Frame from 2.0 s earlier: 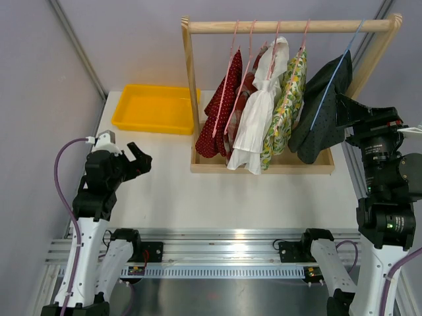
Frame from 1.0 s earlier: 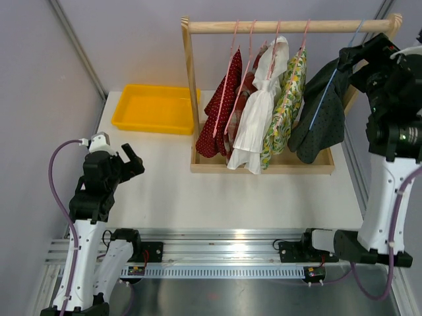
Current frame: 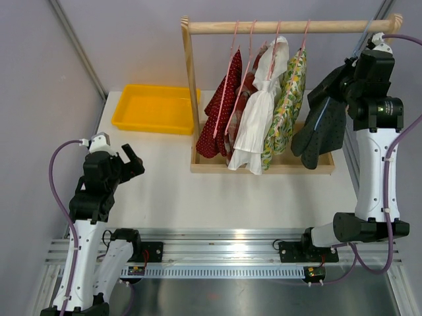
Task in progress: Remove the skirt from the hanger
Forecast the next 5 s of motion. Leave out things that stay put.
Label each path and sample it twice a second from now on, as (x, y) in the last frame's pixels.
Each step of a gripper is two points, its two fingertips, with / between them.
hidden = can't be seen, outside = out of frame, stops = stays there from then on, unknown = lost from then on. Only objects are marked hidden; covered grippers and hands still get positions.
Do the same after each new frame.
dark grey dotted skirt: (322, 116) (323, 107) (307, 128) (318, 143) (316, 155) (315, 155) (314, 155) (305, 172) (261, 205) (228, 217) (197, 202)
blue wire hanger: (342, 74) (348, 66) (339, 93) (348, 115) (345, 126) (345, 126) (343, 127) (342, 119) (339, 81) (339, 65) (339, 73)
robot's left gripper: (117, 169)/(140, 160) (116, 138)/(140, 132) (209, 101)/(230, 116) (280, 164)/(297, 188) (297, 170)/(313, 197) (295, 182)/(309, 209) (305, 183)/(306, 184) (287, 225)/(287, 225) (234, 257)/(234, 257) (192, 227)/(192, 227) (171, 183)/(171, 183)
robot's right gripper: (327, 84)/(327, 84) (326, 75)/(326, 76) (316, 100)/(316, 101) (325, 123)/(325, 123) (319, 128)/(319, 128) (318, 128)/(318, 128) (314, 129)/(315, 129) (315, 128)/(315, 128) (319, 88)/(319, 88) (313, 68)/(313, 68) (319, 82)/(319, 82)

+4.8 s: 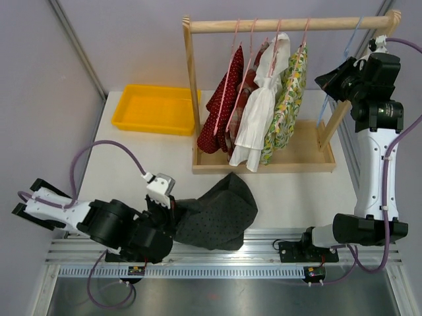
dark grey dotted skirt: (216, 215) (169, 182) (167, 121) (166, 96) (166, 106) stops
blue wire hanger: (338, 71) (341, 75) (342, 71) (340, 68) (337, 68) (340, 75) (345, 74) (347, 76) (349, 76) (348, 76) (345, 76)
lemon print skirt: (285, 105) (286, 112) (285, 107) (285, 108) (286, 112) (286, 111) (290, 113) (298, 108) (309, 120) (310, 124) (300, 151)
pink wire hanger: (293, 73) (295, 78) (295, 77) (295, 77) (295, 78) (295, 78) (300, 80) (323, 74) (333, 92) (333, 99) (332, 101)
white ruffled skirt: (260, 105) (262, 113) stops
red polka dot skirt: (221, 105) (222, 114) stops
robot's left gripper: (185, 208)/(185, 208) (151, 142)/(151, 142) (124, 38)/(124, 38) (151, 92)/(171, 87) (163, 107)/(189, 103) (153, 142)/(179, 141) (145, 155)/(171, 154) (176, 117)/(205, 125) (275, 160)/(291, 187) (297, 174)/(305, 186) (292, 198)/(292, 198)
robot's right gripper: (318, 80)/(318, 80) (307, 83)/(326, 97) (301, 109)/(318, 122) (293, 114)/(310, 125) (289, 99)/(308, 104) (285, 77)/(303, 85) (286, 80)/(286, 80) (304, 72)/(305, 72) (311, 90)/(311, 90) (309, 96)/(309, 96) (308, 98)/(308, 98)

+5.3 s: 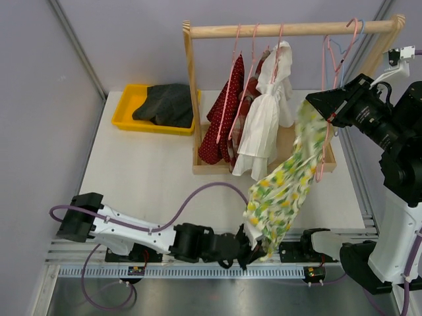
blue wire hanger: (343, 76) (344, 74) (345, 73) (345, 69) (346, 65) (348, 71) (345, 76) (346, 77) (352, 76) (351, 76) (347, 77)
lemon print skirt: (289, 183) (250, 214) (195, 206) (166, 154) (167, 122) (167, 125) (164, 122) stops
pink wire hanger: (332, 99) (317, 69) (315, 70) (313, 82) (313, 81) (317, 80) (321, 75) (319, 75) (312, 79) (313, 80) (315, 81)
pink wire hanger: (271, 78) (270, 78) (271, 78) (272, 80) (272, 80) (272, 80) (272, 80) (272, 80) (272, 80) (273, 80) (280, 82)
robot's left gripper: (267, 251)/(267, 251) (219, 233)/(219, 233) (170, 172)/(170, 172) (138, 76)/(138, 76) (146, 76)/(155, 76) (142, 103)/(164, 102) (137, 106)/(164, 104) (128, 142)/(155, 139) (122, 163)/(149, 161) (122, 166)/(149, 163) (125, 166)/(151, 163)
robot's right gripper: (310, 96)/(310, 96) (302, 73)/(302, 73) (301, 71)/(301, 71) (289, 86)/(306, 97) (287, 106)/(304, 113) (287, 101)/(302, 104) (309, 90)/(332, 101) (293, 68)/(310, 76) (264, 67)/(285, 74) (265, 67)/(279, 72) (275, 72)/(275, 72)

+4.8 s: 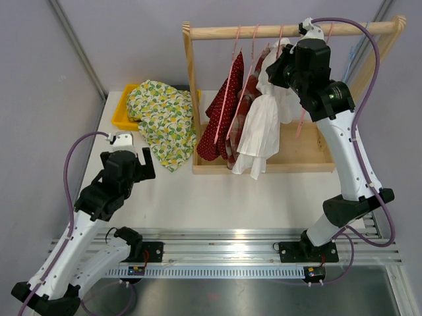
blue wire hanger: (347, 76) (346, 78) (344, 80) (352, 78) (357, 76) (362, 78) (360, 78) (358, 77) (357, 76) stops
pink wire hanger: (314, 80) (317, 81) (320, 82) (330, 80) (336, 77) (343, 79) (335, 80) (335, 79) (336, 78) (338, 77) (343, 77)
white ruffled skirt: (266, 111) (277, 120) (286, 130) (289, 143) (292, 147) (293, 123) (295, 125) (289, 139) (283, 154) (275, 160) (274, 151)
pink wire hanger: (273, 79) (291, 88) (306, 96) (302, 103) (298, 107) (303, 96) (305, 95) (303, 100) (301, 105) (298, 106) (299, 98)
red plaid skirt: (247, 107) (249, 110) (251, 112) (251, 114) (250, 116) (250, 111) stops
robot's left gripper: (123, 166)/(149, 163) (160, 133)/(189, 140) (259, 135)/(284, 156) (285, 164)/(286, 164) (274, 193)/(277, 195) (257, 205)/(274, 222) (255, 184)/(279, 207) (280, 183)/(280, 183) (273, 223)/(273, 223) (255, 230)/(255, 230) (252, 224)/(252, 224)
robot's right gripper: (270, 70)/(270, 70) (290, 73)/(290, 73) (294, 88)/(294, 88) (299, 90)/(299, 90) (290, 103)/(290, 103) (296, 88)/(296, 88) (298, 88)/(298, 88) (304, 87)/(304, 87) (301, 102)/(301, 102) (295, 106)/(295, 106) (295, 96)/(295, 96)

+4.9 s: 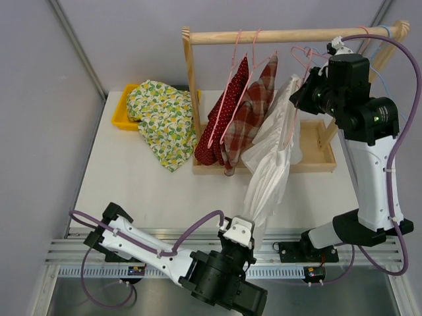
blue wire hanger: (357, 74) (357, 69) (354, 67) (357, 68) (359, 67) (359, 66) (359, 66) (355, 67) (351, 67) (351, 67) (357, 69)
pink wire hanger: (343, 78) (341, 73) (336, 69) (336, 67) (338, 66) (338, 66) (338, 66) (342, 69) (336, 69) stops
white ruffled skirt: (273, 153) (278, 142) (278, 139) (274, 154) (271, 165) (259, 170) (246, 174) (187, 166) (154, 139) (156, 130) (155, 133)
pink wire hanger: (298, 99) (303, 92) (306, 97) (306, 129) (307, 140) (299, 105) (294, 73) (299, 73) (305, 74) (292, 70) (296, 70)
red plaid skirt: (249, 115) (249, 102) (249, 97) (249, 99) (248, 98) (247, 102) (246, 105) (243, 108) (250, 106) stops
pink wire hanger: (247, 86) (246, 78) (246, 73) (246, 74) (247, 75) (246, 74) (245, 73) (243, 72) (247, 74) (249, 76) (251, 77)
red polka dot skirt: (222, 115) (222, 102) (222, 98) (222, 103) (220, 101) (220, 102) (220, 102) (219, 106) (224, 104) (221, 109) (223, 112)
robot's left gripper: (252, 224)/(252, 224) (258, 234)/(258, 234) (243, 231)/(243, 231) (239, 158)/(239, 158) (259, 163)/(259, 163) (217, 218)/(217, 218) (202, 184)/(202, 184) (136, 104)/(136, 104) (126, 19)/(126, 19) (150, 60)/(161, 58) (145, 99)/(167, 96)
robot's right gripper: (295, 97)/(295, 97) (306, 73)/(306, 73) (299, 86)/(299, 86) (298, 118)/(298, 118) (301, 112)/(301, 112) (292, 58)/(292, 58) (290, 65)/(292, 66) (290, 86)/(311, 99) (285, 106)/(305, 117) (276, 111)/(293, 119) (281, 82)/(297, 85)

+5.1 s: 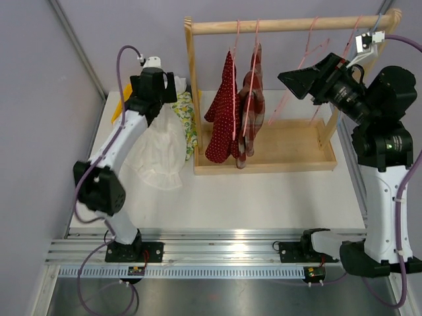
pink wire hanger: (297, 70) (302, 71) (298, 71) (300, 71) (310, 74) (308, 71) (305, 69) (305, 69) (307, 69) (308, 70) (310, 72)
red plaid skirt: (251, 107) (248, 109) (251, 103) (265, 94) (274, 113) (276, 123) (281, 127) (277, 126) (278, 129) (277, 139) (274, 152)
pink wire hanger: (251, 78) (247, 76) (247, 76) (263, 69) (282, 84) (292, 94) (295, 97) (296, 97) (293, 96) (285, 96) (274, 96)
red polka dot skirt: (223, 112) (220, 111) (221, 107) (226, 108) (228, 109) (229, 107) (227, 109) (229, 104) (228, 108) stops
robot's left gripper: (145, 95)/(169, 93) (130, 143)/(158, 140) (124, 168)/(150, 164) (135, 149)/(162, 151) (223, 143)/(243, 166) (259, 157)/(271, 171) (261, 162)/(274, 179) (261, 169)/(268, 177) (264, 174)/(264, 174) (255, 203)/(255, 203) (250, 236)/(250, 236)
robot's right gripper: (279, 75)/(295, 78) (249, 68)/(266, 74) (240, 76)/(243, 77) (255, 69)/(255, 69) (275, 84)/(275, 84) (280, 94)/(280, 94) (284, 97)/(284, 97) (284, 97)/(284, 97) (282, 95)/(282, 95) (278, 96)/(278, 96) (265, 95)/(265, 95)

